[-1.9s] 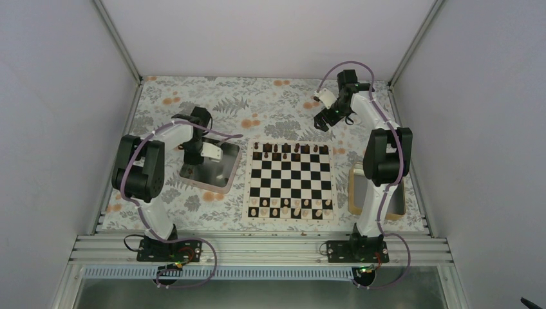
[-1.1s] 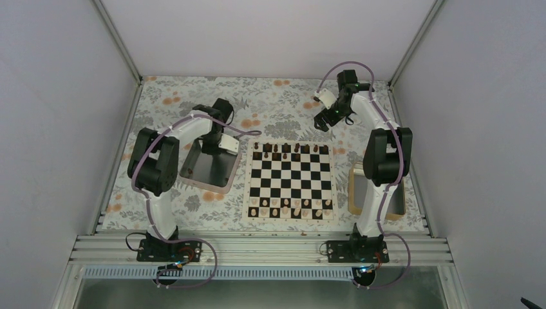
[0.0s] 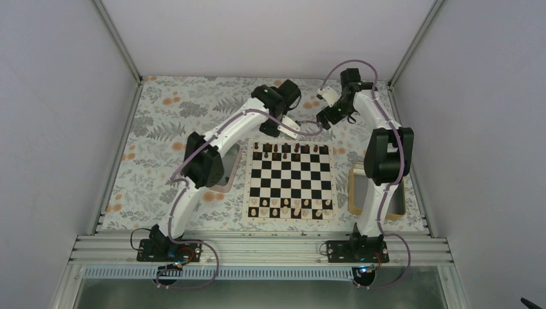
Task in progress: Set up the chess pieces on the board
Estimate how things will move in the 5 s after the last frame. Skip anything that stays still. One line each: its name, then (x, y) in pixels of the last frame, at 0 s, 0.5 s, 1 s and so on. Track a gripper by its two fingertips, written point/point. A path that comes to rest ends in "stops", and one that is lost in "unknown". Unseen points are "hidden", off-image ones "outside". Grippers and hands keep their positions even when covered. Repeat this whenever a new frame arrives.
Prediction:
robot's left gripper: (275, 128)/(274, 130) (298, 140)/(297, 142) (308, 155)/(306, 156) (306, 160)/(305, 162) (306, 160)/(304, 162) (306, 159)/(304, 160) (306, 158)/(303, 160) (308, 157)/(305, 159) (308, 155)/(305, 158) (303, 140)/(300, 144) (197, 102)/(198, 110)
robot's right gripper: (318, 125)/(335, 113) (324, 118)/(342, 107) (325, 116)/(343, 106) (324, 117)/(342, 107) (323, 117)/(341, 108) (323, 117)/(341, 108) (322, 117)/(340, 108) (322, 117)/(340, 108) (322, 118)/(339, 108) (322, 114)/(340, 104) (254, 121)/(265, 99)

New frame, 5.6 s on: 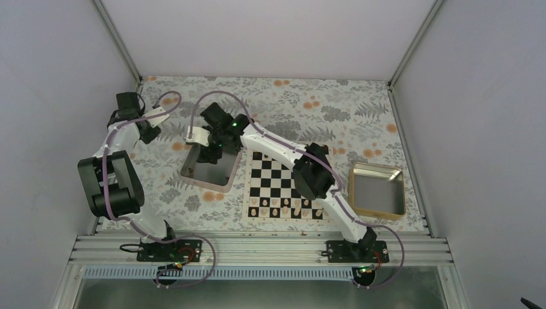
robot's left gripper: (147, 124)/(154, 131) (148, 130)/(155, 135) (151, 130)/(158, 134) (152, 130)/(159, 134) (152, 130)/(159, 134) stops
robot's right gripper: (199, 161)/(202, 141) (192, 167)/(194, 149) (194, 169)/(195, 158) (195, 174)/(195, 164) (192, 177)/(192, 167) (188, 174)/(188, 164) (189, 175)/(189, 165) (190, 176)/(190, 170) (196, 165)/(196, 162) (239, 113)/(240, 110) (297, 133)/(298, 131)

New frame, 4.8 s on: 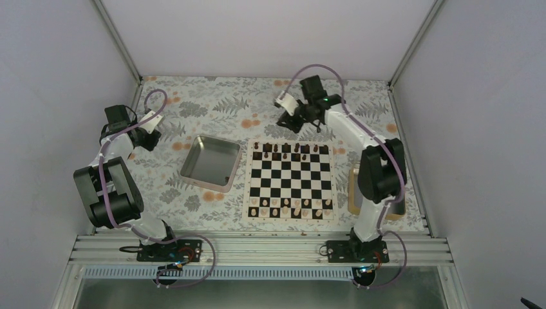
robot's left gripper: (154, 131)/(160, 135) (159, 128)/(164, 131) (162, 128)/(167, 131) (164, 130)/(169, 133) (165, 130)/(171, 133) (166, 131)/(171, 134) (166, 131)/(171, 134) (167, 131)/(172, 134) (168, 131)/(173, 135) (169, 132)/(174, 135) (176, 132)/(181, 137)
robot's right gripper: (278, 124)/(279, 121) (308, 142)/(310, 140) (313, 157)/(315, 155) (312, 156)/(314, 154) (313, 157)/(314, 155) (313, 159)/(314, 157) (313, 159)/(314, 157) (313, 158)/(315, 156) (313, 159)/(315, 156) (314, 156)/(317, 152) (272, 130)/(276, 120)

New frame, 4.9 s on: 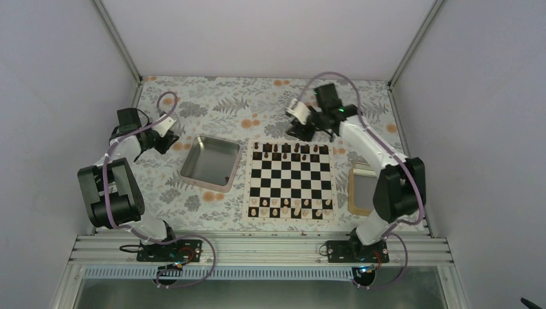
pink-rimmed metal tin: (211, 163) (211, 163) (207, 162) (199, 161) (199, 160) (199, 160) (198, 160) (197, 158) (196, 157) stops
dark chess pawn: (227, 178) (227, 178) (224, 177) (219, 173) (218, 172) (218, 172) (218, 170) (217, 163) (216, 157) (215, 150) (215, 148)
robot's left gripper: (174, 133)/(178, 137) (204, 134)/(205, 138) (195, 141)/(196, 144) (177, 155)/(178, 158) (175, 143)/(177, 150) (191, 130)/(193, 141) (200, 131)/(200, 140) (198, 137)/(198, 141) (174, 139)/(175, 140) (167, 153)/(168, 153) (161, 143)/(167, 146)
robot's right gripper: (287, 133)/(292, 124) (256, 129)/(260, 119) (258, 127)/(263, 114) (260, 127)/(264, 114) (261, 127)/(266, 114) (261, 128)/(266, 114) (264, 127)/(269, 114) stops

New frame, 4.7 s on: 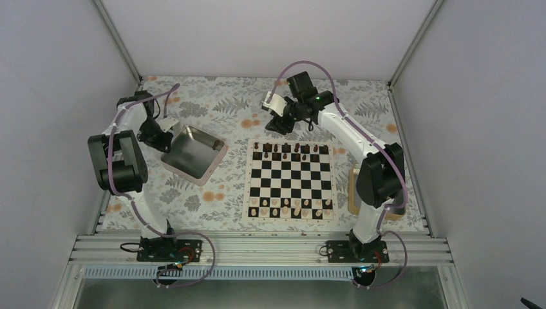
pink-rimmed metal tin: (195, 154) (193, 154) (192, 154) (192, 155) (193, 155) (196, 156) (202, 159) (208, 161) stops
dark chess pawn: (215, 148) (215, 148) (215, 148) hidden hidden hidden hidden hidden hidden (231, 155) (231, 155)
robot's left gripper: (165, 150)/(169, 151) (151, 133)/(156, 135) (156, 146)/(160, 148) (162, 121)/(166, 123) (181, 126)/(184, 128) (191, 128)/(193, 131) (196, 130)/(198, 132) (198, 130)/(200, 133) (196, 129)/(198, 132) (194, 97)/(196, 102) (214, 109)/(215, 112)
robot's right gripper: (267, 128)/(272, 114) (258, 129)/(261, 116) (223, 155)/(223, 143) (215, 138)/(212, 127) (211, 140)/(206, 132) (217, 149)/(210, 141) (222, 156)/(214, 149) (225, 163)/(218, 157) (221, 158)/(214, 153) (219, 143)/(217, 138) (240, 148)/(240, 147)

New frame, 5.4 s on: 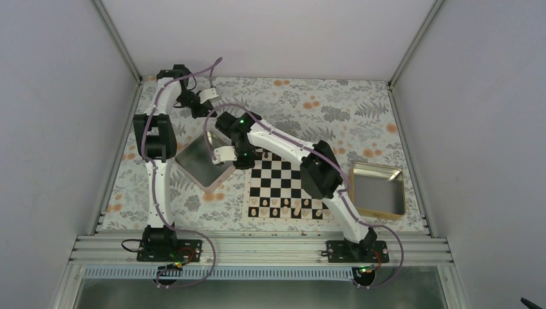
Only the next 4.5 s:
pink-rimmed metal tin: (207, 161) (207, 162) (203, 169) (201, 176) stops
robot's left gripper: (217, 115)/(217, 116) (215, 130)/(215, 130) (208, 141)/(208, 141) (191, 149)/(191, 149) (177, 130)/(178, 135) (195, 138)/(198, 143) (215, 150)/(221, 153) (215, 152)/(223, 156) (215, 156)/(222, 160) (215, 159)/(223, 163)
robot's right gripper: (241, 168)/(241, 167) (238, 167)/(238, 166) (238, 163)/(238, 162) (230, 155)/(230, 155) (234, 145)/(234, 145) (252, 128)/(252, 127) (258, 135)/(259, 134) stops

